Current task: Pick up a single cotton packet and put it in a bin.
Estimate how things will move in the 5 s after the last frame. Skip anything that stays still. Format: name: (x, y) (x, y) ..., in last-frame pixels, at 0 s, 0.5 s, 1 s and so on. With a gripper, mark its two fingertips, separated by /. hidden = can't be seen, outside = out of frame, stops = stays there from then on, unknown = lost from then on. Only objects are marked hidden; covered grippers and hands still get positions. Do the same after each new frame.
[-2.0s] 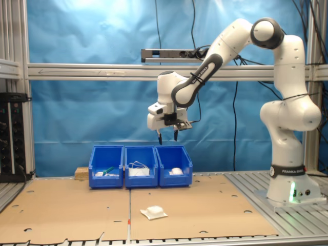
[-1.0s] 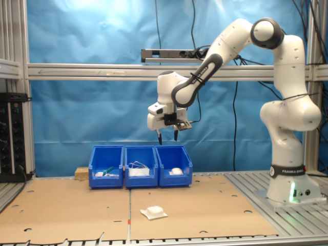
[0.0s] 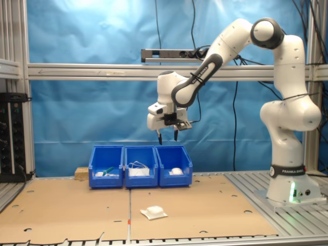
robot gripper: (161, 145)/(176, 141) (161, 145)/(176, 141) (161, 145)/(176, 141) (161, 145)/(176, 141) (161, 148)/(176, 144) (161, 156)/(177, 152) (162, 164)/(177, 160) (160, 177)/(177, 173) (152, 191)/(172, 186) (142, 203)/(164, 200) (143, 213)/(165, 210)

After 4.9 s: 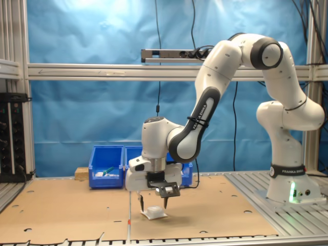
white cotton packet: (154, 213) (154, 213) (154, 213) (154, 213) (154, 213) (154, 212) (154, 211) (154, 210) (155, 204) (156, 176) (161, 156)
robot gripper: (142, 212)/(165, 209) (145, 216)/(167, 213) (144, 216)/(166, 213) (143, 215)/(166, 213) (143, 215)/(166, 213) (150, 213)/(159, 211) (151, 211)/(158, 209) (152, 209)/(157, 207) (152, 202)/(156, 201) (153, 174)/(157, 173) (159, 154)/(163, 153)

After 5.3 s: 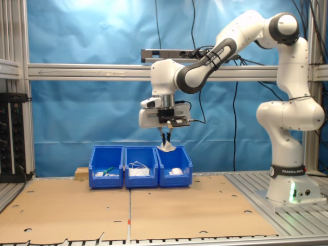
white cotton packet: (167, 147) (167, 145) (171, 146) (171, 144) (172, 144) (172, 144) (173, 148) (172, 168) (173, 173) stops
robot gripper: (165, 145)/(168, 144) (165, 143)/(169, 142) (169, 144)/(172, 143) (169, 143)/(173, 142) (170, 142)/(173, 141) (170, 143)/(174, 142) (170, 143)/(175, 142) (168, 145)/(177, 144) (164, 146)/(180, 145) stops

